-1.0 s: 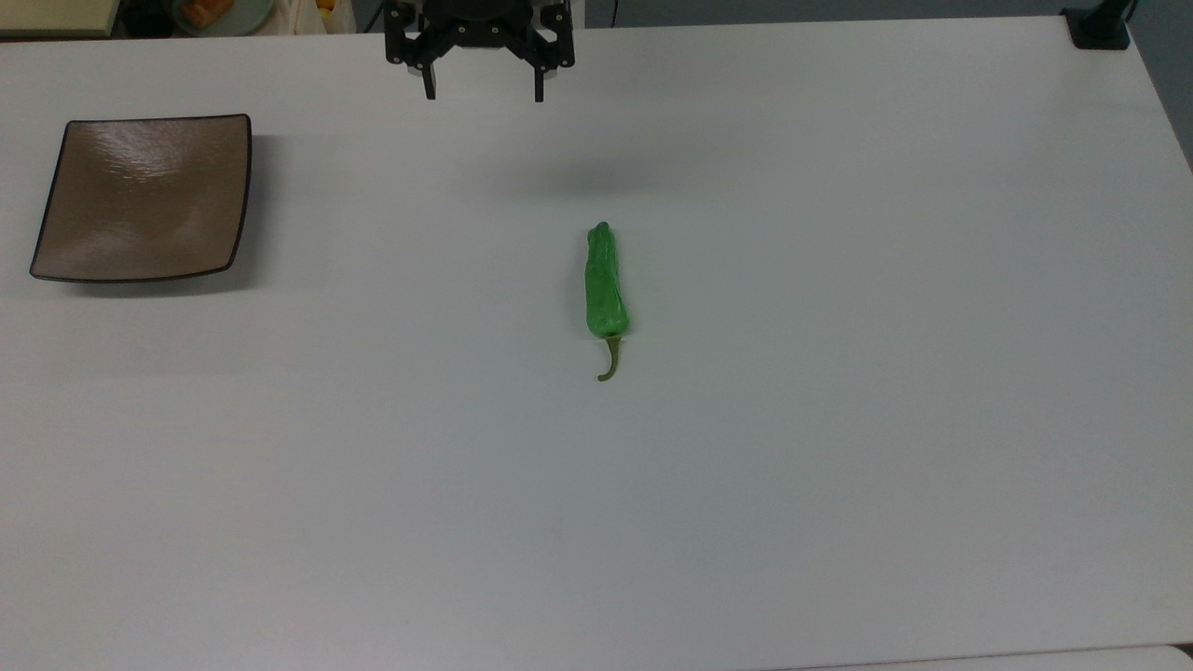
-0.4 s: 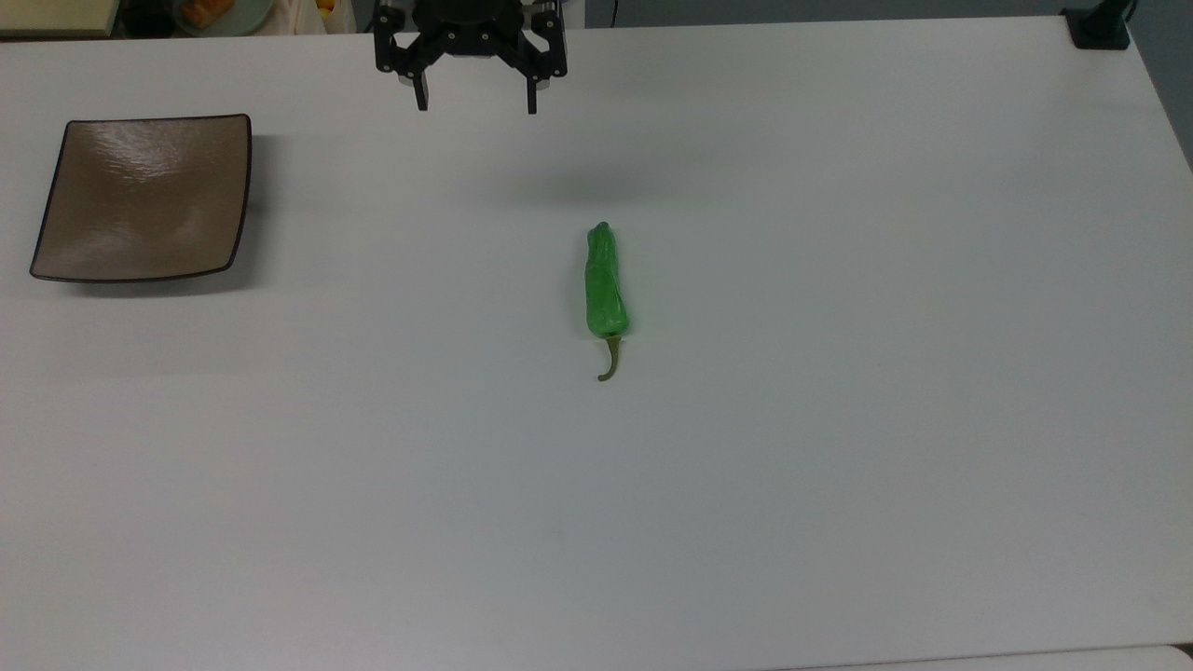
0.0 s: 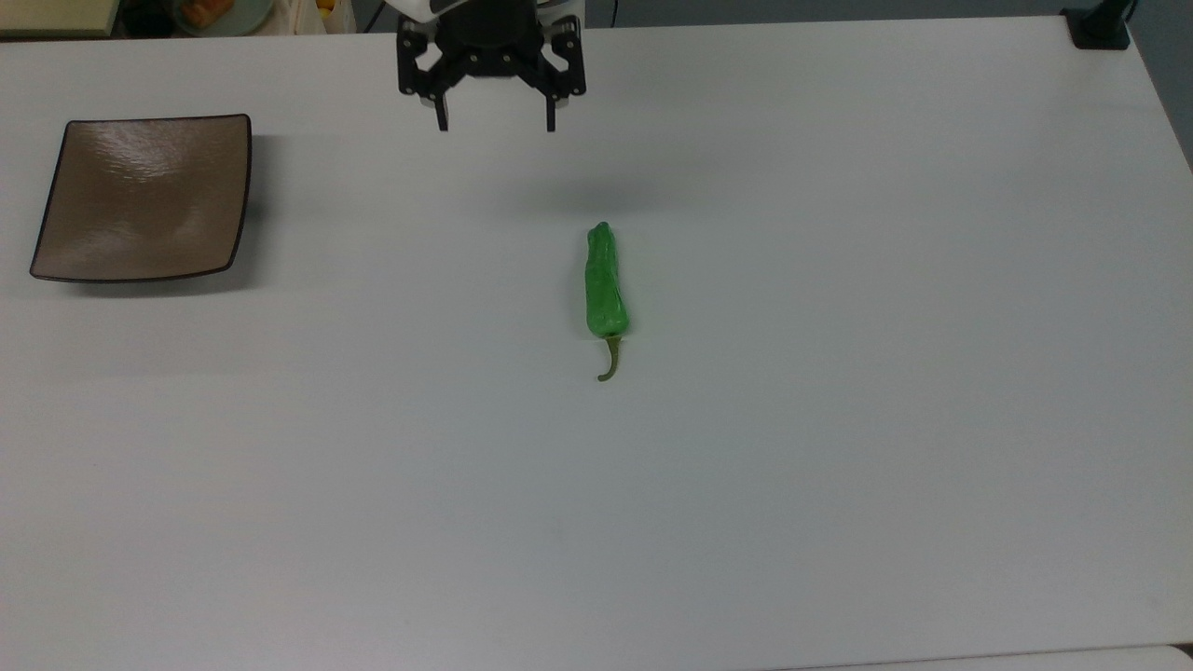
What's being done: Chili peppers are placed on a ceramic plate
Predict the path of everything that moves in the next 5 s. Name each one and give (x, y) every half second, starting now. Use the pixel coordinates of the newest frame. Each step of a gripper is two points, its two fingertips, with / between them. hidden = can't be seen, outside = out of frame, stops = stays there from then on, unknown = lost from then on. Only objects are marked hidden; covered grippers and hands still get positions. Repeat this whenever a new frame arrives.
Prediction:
green chili pepper: (606, 295) (606, 295) (606, 295) (606, 295) (607, 295) (597, 283) (523, 238) (409, 218) (261, 172) (193, 184) (178, 209)
gripper: (449, 124)/(546, 125) (485, 172)/(578, 170) (534, 241)/(620, 239) (571, 285)/(652, 283) (581, 291)/(644, 290) (590, 295)/(619, 294) (504, 240)/(535, 236) (393, 220)/(425, 216) (245, 173)/(278, 170) (180, 182)/(213, 182) (168, 200)/(205, 200)

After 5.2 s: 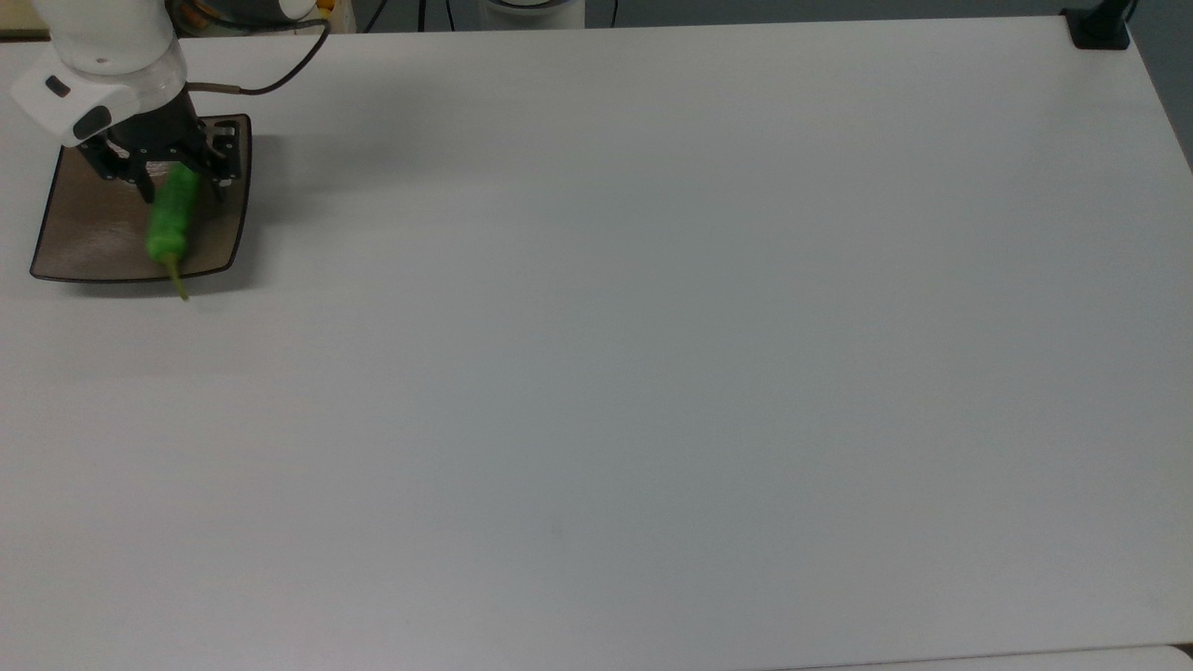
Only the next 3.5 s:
gripper: (152, 197)/(216, 197) (135, 178)/(226, 187) (229, 154)/(321, 165) (417, 123)/(513, 127) (466, 115)/(563, 114) (474, 116)/(570, 114) (464, 116)/(560, 116) (464, 116)/(560, 116)

